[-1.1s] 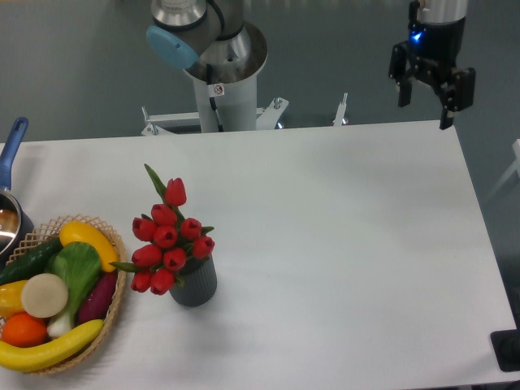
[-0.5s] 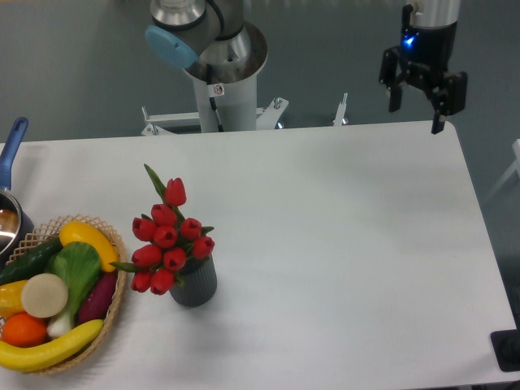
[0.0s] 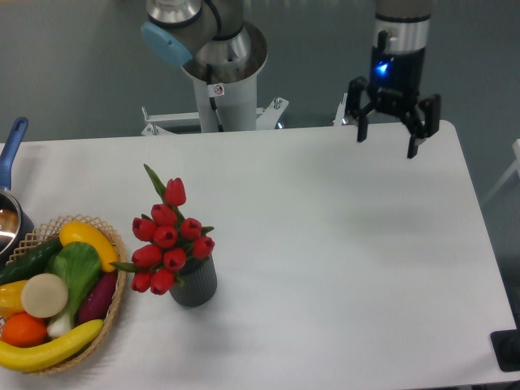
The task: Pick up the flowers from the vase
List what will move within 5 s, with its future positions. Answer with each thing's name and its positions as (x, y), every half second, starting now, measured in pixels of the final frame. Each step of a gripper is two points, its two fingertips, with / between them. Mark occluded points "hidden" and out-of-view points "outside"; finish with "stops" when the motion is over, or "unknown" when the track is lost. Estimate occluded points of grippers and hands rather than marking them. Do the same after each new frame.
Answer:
red tulip bouquet: (169, 239) (169, 239) (169, 239) (169, 239) (169, 239) (169, 239) (169, 241) (168, 240) (165, 228) (163, 214) (165, 197)
gripper: (409, 154)/(363, 140) (350, 196)/(306, 177) (282, 215)/(243, 187) (236, 233)/(201, 199) (209, 252)/(178, 214) (195, 267)/(167, 226) (179, 266)/(161, 238) (181, 263)/(166, 241) (176, 251)/(158, 228) (171, 237)/(151, 214) (176, 227)/(154, 204)

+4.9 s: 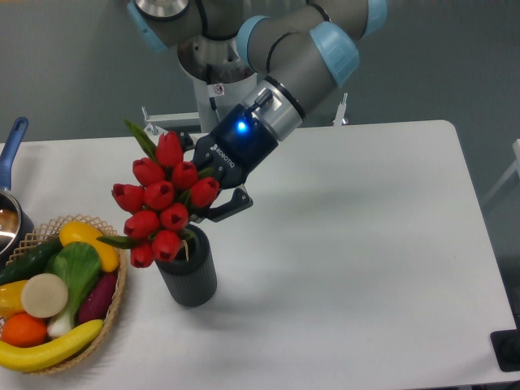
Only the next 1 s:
red tulip bouquet: (162, 202) (174, 180) (250, 159)
gripper: (175, 229)/(154, 206) (182, 216)/(157, 191) (247, 195)/(215, 172)

